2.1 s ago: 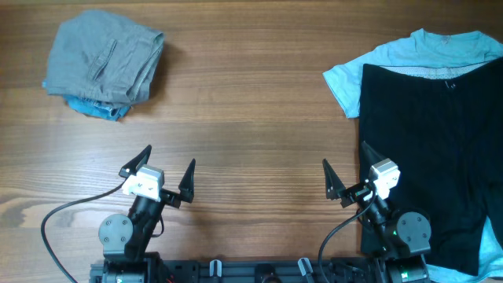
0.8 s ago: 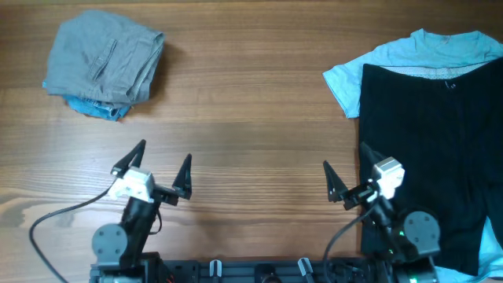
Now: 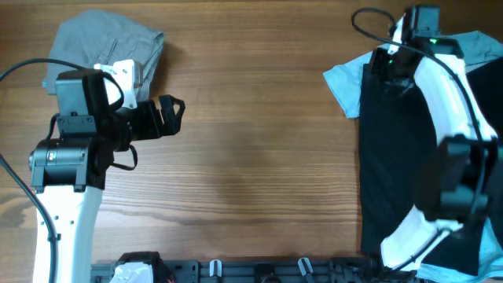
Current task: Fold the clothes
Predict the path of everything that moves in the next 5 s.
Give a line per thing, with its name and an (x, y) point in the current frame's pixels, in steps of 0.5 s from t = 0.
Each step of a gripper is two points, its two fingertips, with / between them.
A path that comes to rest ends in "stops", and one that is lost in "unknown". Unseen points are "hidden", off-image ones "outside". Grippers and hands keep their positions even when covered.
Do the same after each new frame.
black shorts: (440, 164) (440, 164) (441, 165) (392, 162) (329, 158) (308, 157) (309, 157) (302, 155) (296, 153) (265, 147) (220, 139)
robot's left gripper: (143, 110)/(182, 106) (144, 110)/(183, 105) (144, 111)/(183, 107) (126, 102)/(165, 96) (119, 81)/(159, 80) (246, 114)/(256, 119) (250, 131)/(253, 133) (221, 100)/(224, 100) (225, 110)/(250, 119) (171, 117)/(172, 117) (127, 113)/(140, 107)
robot's right gripper: (367, 72)/(384, 77) (362, 90)/(379, 93) (382, 101)/(383, 101) (330, 52)/(330, 52) (264, 76)/(298, 64) (322, 61)/(358, 63) (319, 64)/(355, 66) (319, 65)/(355, 67) (318, 65)/(356, 67) (318, 69)/(356, 70) (309, 109)/(331, 112)

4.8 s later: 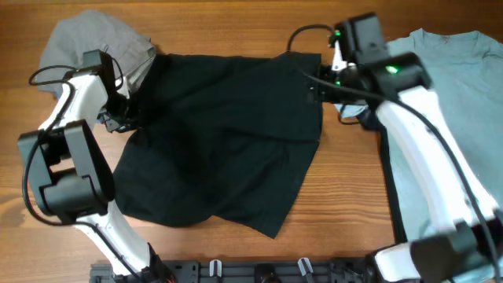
black shorts: (220, 139) (219, 140) (219, 140) (226, 136) (256, 121) (256, 121) stops
robot's left gripper: (141, 126)/(146, 124) (131, 108)/(144, 103) (147, 108)/(164, 105) (145, 109)/(164, 105) (144, 109)/(165, 105) (165, 132)/(177, 129) (180, 128)/(180, 128) (166, 125)/(166, 125) (161, 152)/(167, 149) (158, 180)/(167, 174) (164, 209)/(177, 196)
robot's right gripper: (309, 88)/(339, 90) (310, 117)/(327, 122) (317, 113)/(340, 116) (298, 146)/(321, 147) (338, 96)/(373, 97) (329, 177)/(359, 194) (329, 181)/(351, 196) (352, 195)/(358, 199) (342, 156)/(370, 170) (345, 188)/(362, 202) (349, 184)/(350, 185)

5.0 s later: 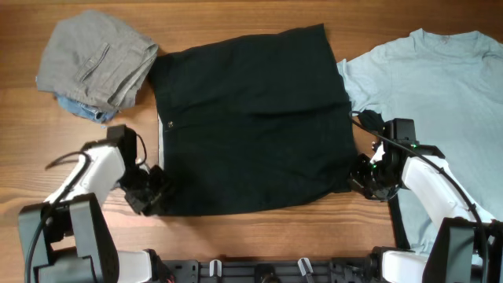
black shorts: (255, 125) (254, 125) (254, 125) (253, 122) (246, 120) (238, 121) (232, 124) (246, 129) (253, 133) (261, 128) (264, 126)
robot's left gripper: (164, 209)/(177, 196) (160, 224)/(174, 204) (175, 211)/(175, 210) (133, 174)/(133, 174) (120, 155)/(121, 155) (96, 139)/(109, 127) (129, 144)/(145, 135) (155, 139)/(176, 133) (154, 141)/(176, 134) (153, 140)/(176, 133) (150, 142)/(175, 136)
robot's right gripper: (349, 184)/(350, 185) (349, 185)/(350, 185) (349, 184)/(350, 184) (372, 136)/(373, 136) (356, 78)/(356, 78) (342, 39)/(365, 46) (313, 107)/(329, 107) (341, 110)/(367, 116) (300, 90)/(323, 85) (321, 62)/(339, 60) (322, 123)/(326, 124)

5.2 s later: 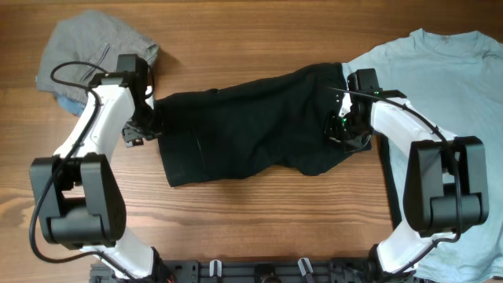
black shorts: (264, 126) (255, 130) (233, 133) (246, 122) (215, 123) (256, 105) (257, 105) (261, 105) stops
robot's left gripper: (145, 142)/(172, 134) (184, 151)/(184, 151) (141, 152)/(141, 152) (211, 99)/(212, 99) (143, 110)/(143, 110) (266, 87)/(269, 86) (220, 79)/(236, 77) (215, 131)/(220, 131) (213, 114)/(219, 114) (214, 127)/(217, 127) (237, 120)/(261, 113)
robot's right gripper: (323, 140)/(327, 141) (328, 145)/(331, 146) (314, 164)/(315, 164) (316, 136)/(320, 136) (303, 148)/(306, 148) (304, 148)/(307, 148) (301, 139)/(313, 137) (301, 106)/(302, 106) (291, 84)/(295, 82) (309, 103)/(315, 103) (294, 106)/(301, 105)

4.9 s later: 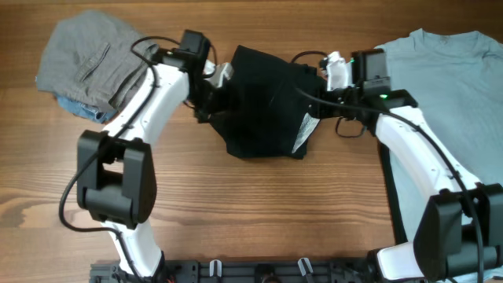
black shorts: (264, 104) (253, 116) (239, 122) (249, 119) (256, 116) (177, 46) (111, 48) (97, 53) stops
robot's left gripper: (228, 118)/(254, 112) (228, 155)/(228, 155) (186, 139)/(220, 126) (211, 134)/(234, 115) (241, 129)/(241, 128) (171, 38)/(172, 38) (86, 72)/(91, 64) (54, 94)/(73, 65) (109, 98)/(163, 115) (94, 125)/(154, 141) (94, 125)/(154, 141)
robot's right gripper: (298, 102)/(305, 102) (293, 109)/(300, 108) (271, 136)/(280, 133) (273, 134)/(282, 132) (276, 134)/(284, 133) (285, 104)/(296, 100) (288, 114)/(299, 111) (289, 114)/(298, 112) (323, 104)/(350, 94) (342, 153)/(389, 131) (342, 138)/(393, 111)

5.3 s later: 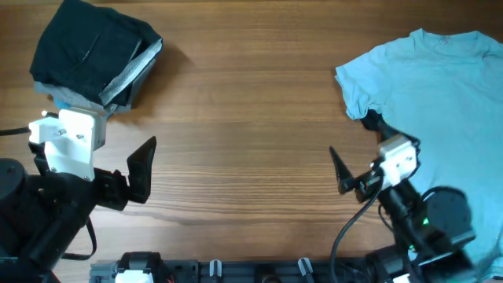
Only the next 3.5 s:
robot's left gripper: (93, 125)/(153, 141) (93, 125)/(153, 141) (93, 125)/(153, 141) (93, 125)/(153, 141) (74, 135)/(139, 145) (108, 140)/(159, 145) (129, 147)/(172, 151) (133, 148)/(175, 153)
robot's right gripper: (331, 150)/(376, 125) (318, 164)/(358, 142) (316, 166)/(355, 144) stops

